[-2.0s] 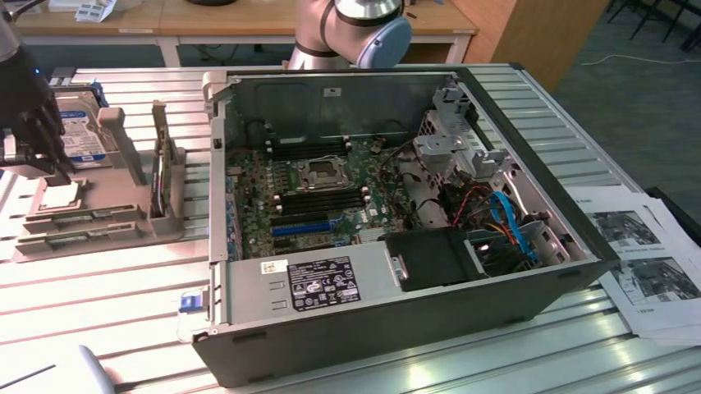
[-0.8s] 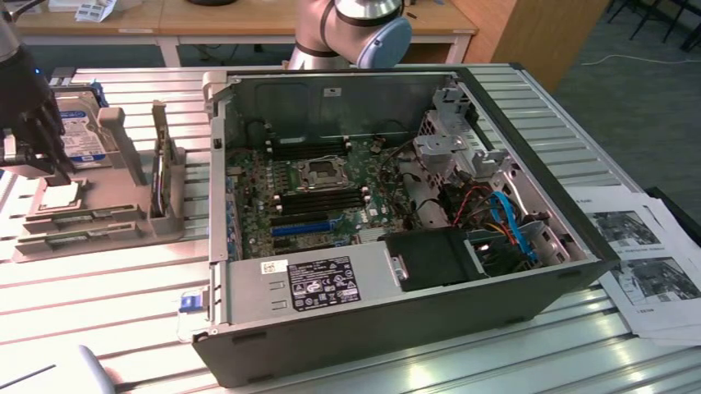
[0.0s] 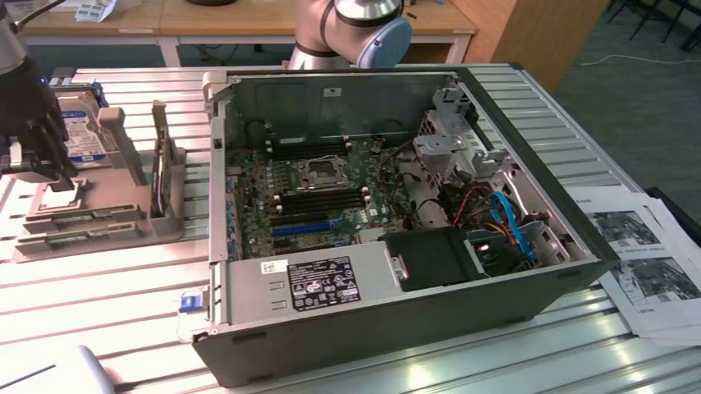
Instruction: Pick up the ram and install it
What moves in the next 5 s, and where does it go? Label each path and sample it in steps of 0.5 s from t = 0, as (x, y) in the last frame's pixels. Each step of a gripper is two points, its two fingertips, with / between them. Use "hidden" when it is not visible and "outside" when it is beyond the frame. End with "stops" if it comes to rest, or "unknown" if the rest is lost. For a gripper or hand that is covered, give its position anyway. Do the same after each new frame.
black robot gripper: (62, 190)/(68, 178) (65, 193)/(70, 181) (65, 193)/(70, 181) (63, 196)/(69, 184) (62, 200)/(67, 188) (61, 204)/(66, 191) (60, 208)/(65, 195) (60, 211)/(65, 198) (62, 216)/(68, 202) (65, 219)/(70, 206) (66, 222)/(72, 209)

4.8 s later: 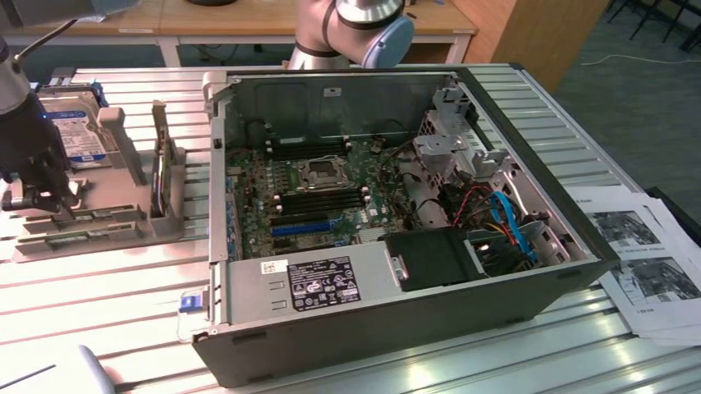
black robot gripper: (66, 221)/(71, 208) (67, 223)/(72, 210) (68, 226)/(74, 213) (70, 229)/(75, 216) (73, 232)/(77, 219) (75, 234)/(80, 221) (77, 235)/(82, 222) (80, 235)/(84, 222) (83, 235)/(87, 222) stops

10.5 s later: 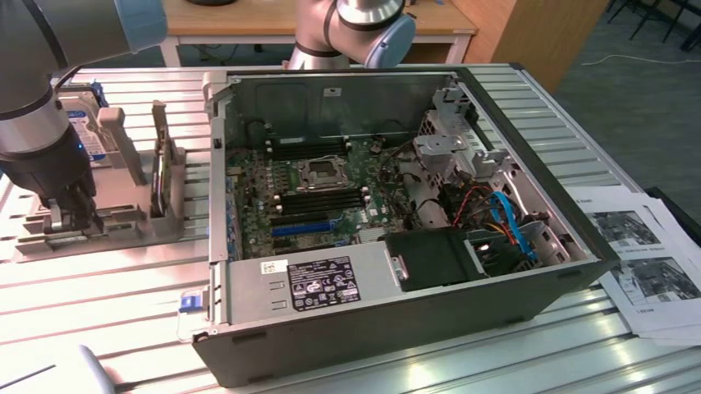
green RAM stick: (78, 234) (78, 234) (76, 233) (73, 230) (70, 225) (65, 221) (59, 215) (53, 208) (48, 200) (42, 192) (37, 184)
black robot gripper: (93, 233)/(94, 229) (93, 233)/(94, 229) (91, 231)/(92, 227) (88, 228)/(90, 224) (85, 223)/(86, 220) (81, 218)/(83, 215) (77, 212)/(78, 208) (71, 204)/(72, 201) (66, 198)/(68, 194) (60, 190)/(62, 186) (54, 181)/(56, 178)

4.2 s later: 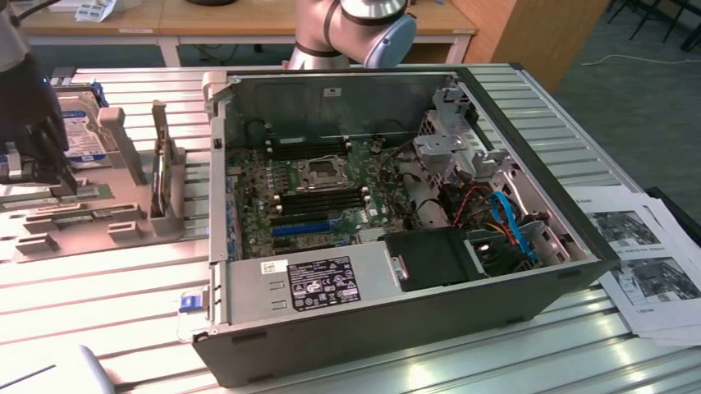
green RAM stick: (46, 197) (40, 189) (34, 181) (28, 172) (21, 163) (15, 154) (8, 145) (3, 138) stops
black robot gripper: (64, 195)/(66, 192) (58, 186)/(60, 183) (52, 178)/(54, 175) (45, 169)/(47, 166) (38, 160)/(40, 157) (30, 150)/(33, 147) (23, 141)/(25, 138) (17, 133)/(19, 130) stops

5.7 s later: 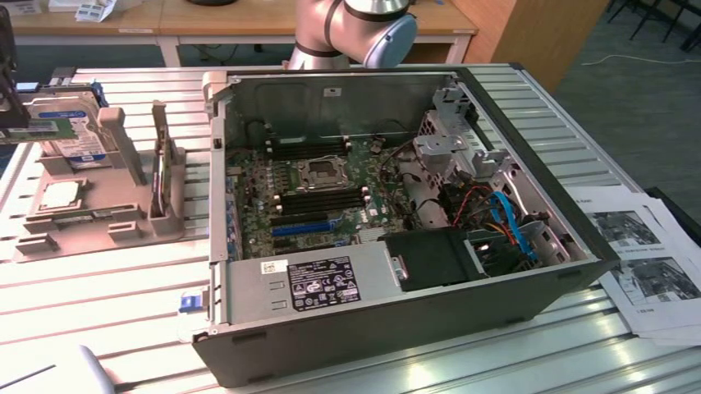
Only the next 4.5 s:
green RAM stick: (2, 134) (16, 132) (30, 131) (47, 129) (67, 128) (87, 126) (108, 125) (129, 124) (150, 123) (169, 122)
black robot gripper: (15, 128)/(18, 125) (31, 127)/(34, 124) (47, 126)/(49, 123) (67, 125)/(69, 121) (91, 123)/(92, 120) (112, 122)/(113, 119) (133, 121)/(134, 118) (153, 120)/(154, 117) (172, 119)/(174, 116) (192, 118)/(193, 115)

